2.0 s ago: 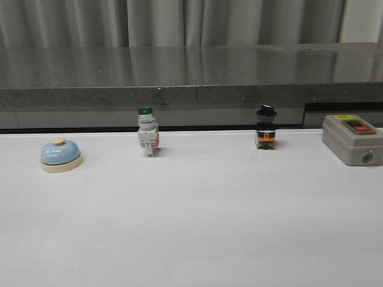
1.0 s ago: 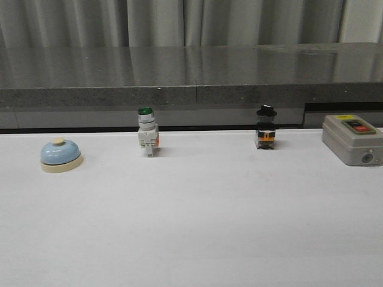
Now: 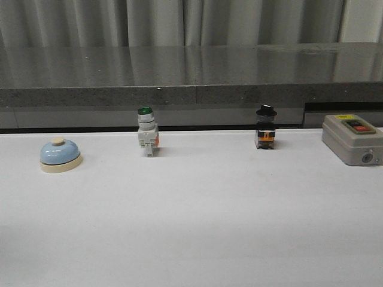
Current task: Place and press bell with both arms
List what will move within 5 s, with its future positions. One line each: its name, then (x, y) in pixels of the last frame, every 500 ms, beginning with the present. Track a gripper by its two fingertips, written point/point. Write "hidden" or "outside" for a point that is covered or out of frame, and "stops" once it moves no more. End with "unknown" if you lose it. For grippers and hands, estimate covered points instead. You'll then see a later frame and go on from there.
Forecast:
blue bell with cream base: (61, 156) (61, 156) (61, 156) (60, 156) (62, 145) (86, 92) (166, 126) (192, 193) stops
robot's left gripper: outside outside (31, 108)/(72, 111) (43, 164)/(82, 166) (51, 162)/(77, 164) (69, 87)/(97, 90) (172, 130)/(200, 139) (186, 196)/(213, 211) (180, 194)/(220, 217) (175, 114)/(219, 128) (22, 65)/(70, 68)

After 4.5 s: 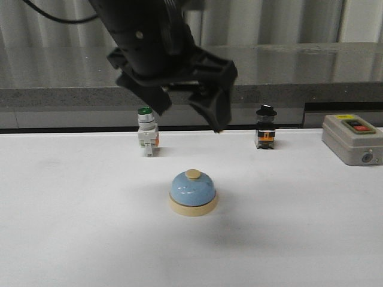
robot's left gripper: (175, 114)/(219, 128) (22, 65)/(70, 68) outside outside stops

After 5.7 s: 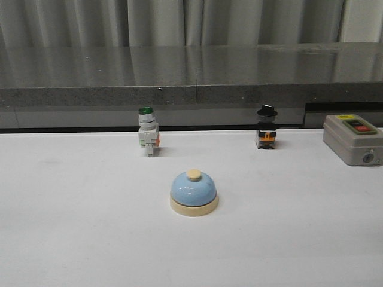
robot's right gripper: outside (254, 126)/(254, 126) (190, 157)/(190, 157) (190, 176)/(190, 176) (200, 110)/(200, 110) (325, 44)/(325, 44) outside outside stops

